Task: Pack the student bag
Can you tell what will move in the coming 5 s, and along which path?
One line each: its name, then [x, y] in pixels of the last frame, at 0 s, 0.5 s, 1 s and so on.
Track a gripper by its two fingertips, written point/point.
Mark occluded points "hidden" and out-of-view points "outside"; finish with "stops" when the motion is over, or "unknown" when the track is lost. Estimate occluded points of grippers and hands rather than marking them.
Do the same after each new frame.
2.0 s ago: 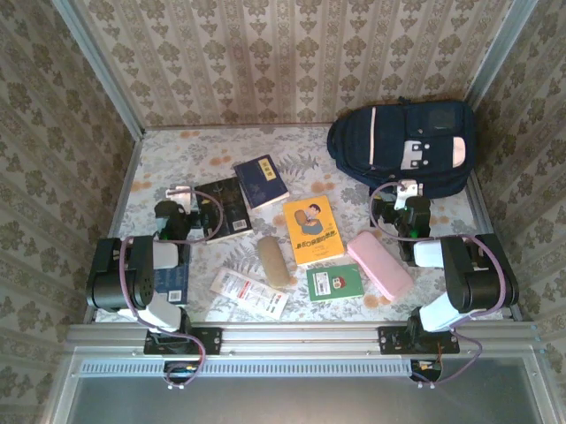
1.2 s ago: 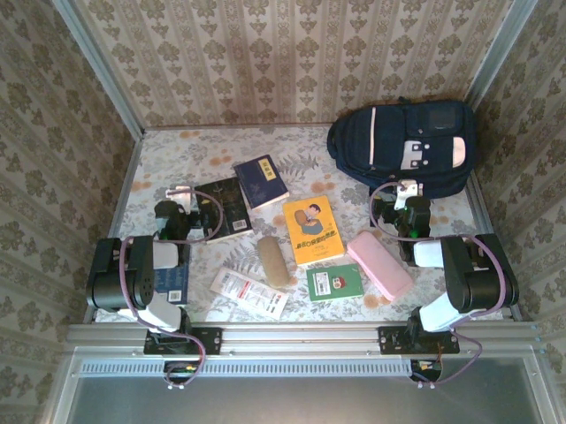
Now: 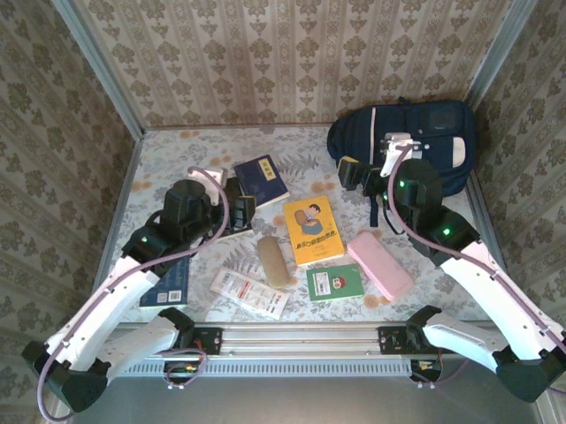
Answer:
navy backpack: [402, 148] [402, 148] [400, 149] [397, 150] [394, 151] [366, 172] [338, 194] [322, 206] [321, 203] [320, 201] [320, 196]
robot's left gripper: [216, 191]/[249, 198] [207, 238]/[238, 234] [197, 235]/[229, 234] [197, 235]/[229, 235] [197, 234]/[229, 234] [195, 234]/[228, 234] [182, 224]/[215, 219] [194, 206]/[226, 197] [246, 208]/[274, 201] [266, 218]/[292, 211] [275, 222]/[301, 217]
robot's right gripper: [347, 158]/[383, 156] [345, 160]/[373, 164] [360, 134]/[380, 140] [360, 139]/[369, 143] [355, 135]/[355, 135] [338, 112]/[338, 112] [297, 160]/[298, 160] [319, 185]/[335, 176] [379, 211]/[402, 229] [356, 190]/[369, 210] [348, 166]/[371, 184]

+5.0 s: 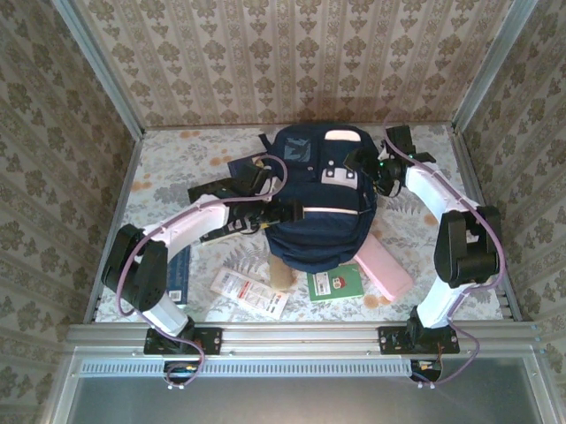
navy backpack: [320, 196] [343, 199] [348, 200] [348, 200] [347, 200] [345, 200] [344, 200] [342, 201] [341, 200] stops
pink pencil case: [381, 266] [392, 265] [394, 265] [394, 265] [395, 265] [400, 262] [405, 260] stops
robot's left gripper: [274, 222]/[300, 217] [296, 214]/[322, 212] [217, 201]/[248, 198] [199, 211]/[229, 202] [200, 212]/[229, 202] [201, 212]/[230, 203] [206, 210]/[234, 203] [247, 208]/[268, 214] [280, 210]/[291, 216] stops
robot's right gripper: [348, 166]/[370, 184] [362, 168]/[391, 183] [324, 187]/[350, 184] [301, 204]/[330, 195] [304, 211]/[327, 205] [314, 215]/[320, 213] [327, 192]/[328, 192] [336, 199]/[336, 199] [334, 196]/[335, 196] [333, 194]/[333, 194] [332, 191]/[332, 191]

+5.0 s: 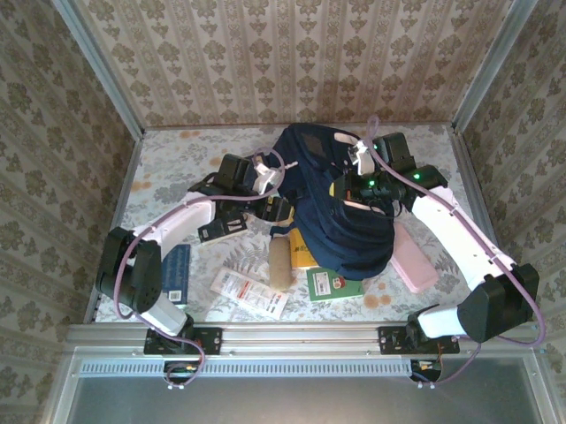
robot's left gripper: [282, 208]/[293, 212] [286, 202]/[292, 205] [287, 201]/[290, 203] [289, 209]/[289, 209] [291, 216]/[291, 216] [299, 228]/[299, 228] [291, 222]/[293, 225] [279, 206]/[286, 211] [284, 215]/[294, 223] [290, 229]/[297, 236] [297, 230]/[297, 230]

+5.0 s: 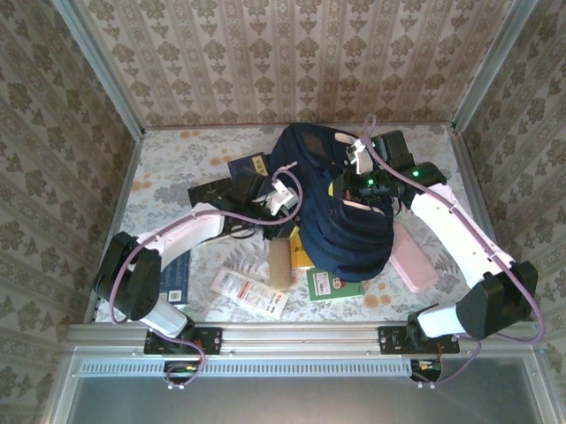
robot's left gripper: [297, 230]/[297, 230] [299, 240]/[299, 241] [311, 255]/[311, 255] [329, 263]/[330, 264] [329, 266]/[330, 267] [343, 271]/[348, 283] [312, 240]/[320, 250] [271, 223]/[284, 229] [266, 219]/[279, 224] stops
robot's right gripper: [330, 191]/[331, 191] [326, 195]/[327, 195] [324, 194]/[325, 194] [316, 195]/[317, 195] [332, 179]/[354, 185] [371, 211]/[392, 220] [354, 245]/[368, 248] [330, 273]/[349, 277] [323, 272]/[337, 282] [325, 270]/[331, 275] [331, 270]/[332, 271]

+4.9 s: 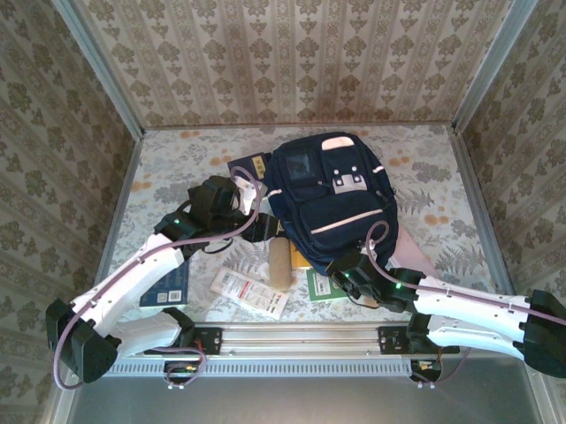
navy backpack: [334, 204] [334, 204] [335, 204] [335, 204] [336, 203] [335, 202] [334, 200] [333, 199] [332, 198] [328, 195] [318, 192]
robot's left gripper: [264, 219]/[278, 224] [265, 221]/[280, 225] [300, 202]/[316, 205] [324, 217]/[337, 219] [338, 229]/[349, 230] [340, 227]/[340, 227] [337, 220]/[337, 220] [337, 217]/[338, 217] [333, 212]/[333, 212] [330, 208]/[330, 208] [329, 176]/[330, 176]
robot's right gripper: [330, 268]/[331, 269] [334, 267]/[335, 268] [332, 269]/[333, 269] [338, 267]/[339, 268] [338, 266]/[339, 267] [339, 266]/[340, 266] [336, 266]/[339, 267] [341, 265]/[341, 265] [356, 264]/[356, 264] [373, 252]/[374, 252] [345, 246]/[346, 246]

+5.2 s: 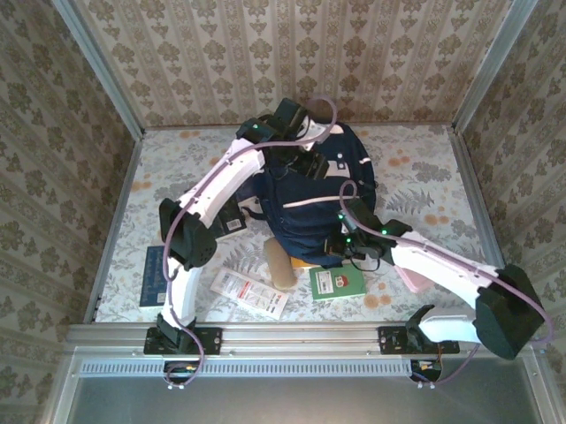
navy backpack: [314, 191] [307, 184] stops
robot's left gripper: [313, 168]/[324, 173] [251, 201]/[267, 195] [263, 220]/[273, 208] [277, 227]/[286, 216] [280, 231]/[289, 220] [283, 223]/[283, 222] [276, 217]/[276, 216] [268, 195]/[268, 195] [284, 185]/[299, 184] [305, 203]/[317, 212] [303, 206]/[310, 224]
robot's right gripper: [329, 247]/[329, 247] [298, 233]/[299, 234] [292, 235]/[293, 235] [290, 237]/[291, 237] [289, 238]/[290, 238] [295, 237]/[296, 237] [308, 235]/[309, 235] [326, 230]/[327, 230] stops

